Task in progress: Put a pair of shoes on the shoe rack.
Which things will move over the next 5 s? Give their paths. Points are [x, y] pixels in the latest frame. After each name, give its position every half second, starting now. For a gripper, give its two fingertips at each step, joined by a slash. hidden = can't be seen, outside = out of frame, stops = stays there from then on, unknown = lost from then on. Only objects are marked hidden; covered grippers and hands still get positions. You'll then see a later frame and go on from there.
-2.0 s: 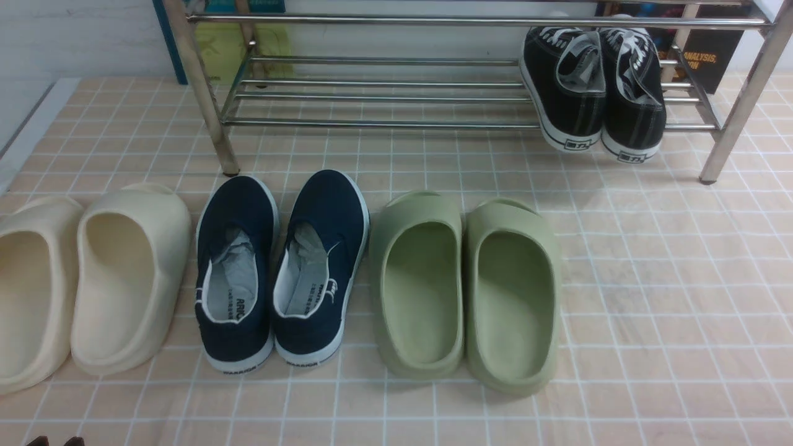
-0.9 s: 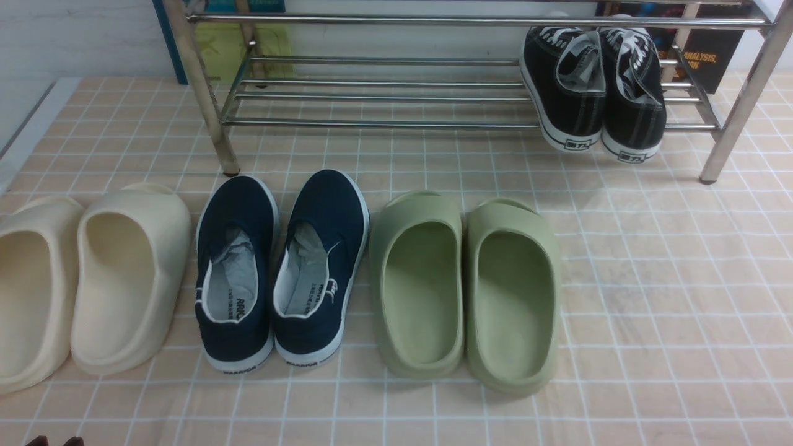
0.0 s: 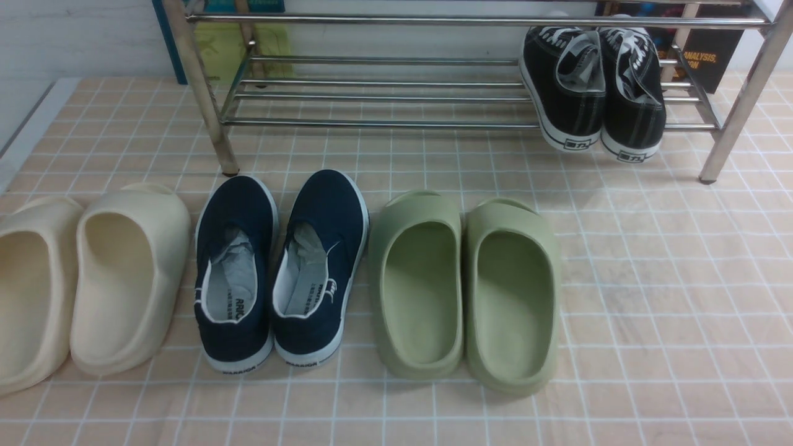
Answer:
navy canvas shoe: [235, 273] [235, 273] [235, 273] [234, 267] [237, 224] [273, 132] [313, 74] [319, 79] stops
robot's left gripper: outside outside [170, 276]/[187, 274] [207, 304]/[248, 302] [199, 230]/[203, 230] [255, 149]/[259, 149] [310, 87]/[312, 86] [305, 78]/[326, 74] [270, 63]/[303, 59] [206, 119]/[248, 120] [289, 286]/[318, 291]

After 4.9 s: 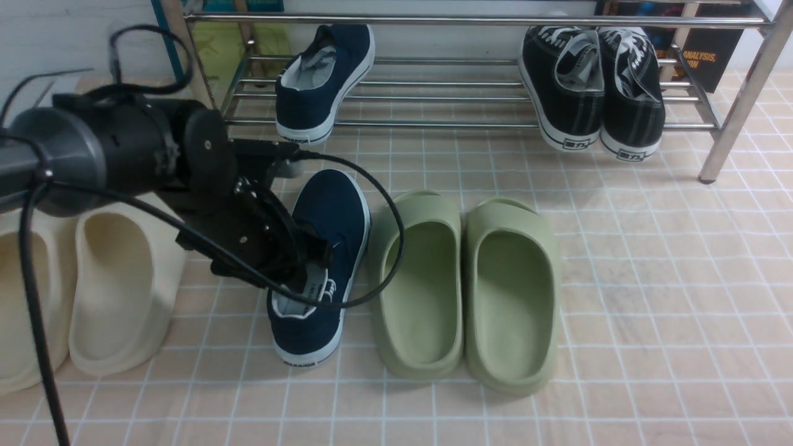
navy canvas shoe: [318, 268] [299, 254] [361, 146] [389, 82] [391, 91] [392, 91] [394, 86] stops
robot's left gripper: [287, 274]/[321, 279] [284, 268]/[286, 268] [340, 161]/[342, 162] [390, 108]/[392, 108] [392, 106]/[398, 105] [372, 76]/[401, 77] [403, 171]/[404, 171] [412, 141]/[412, 141] [387, 115]/[388, 116] [283, 109]/[285, 110] [304, 108]/[306, 109]

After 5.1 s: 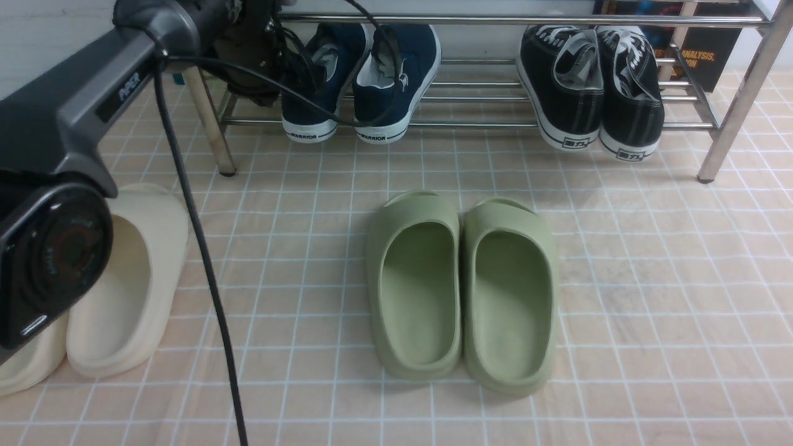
robot's left gripper: [296, 94]/[299, 95] outside outside outside outside outside [3, 380]/[9, 381] outside stops

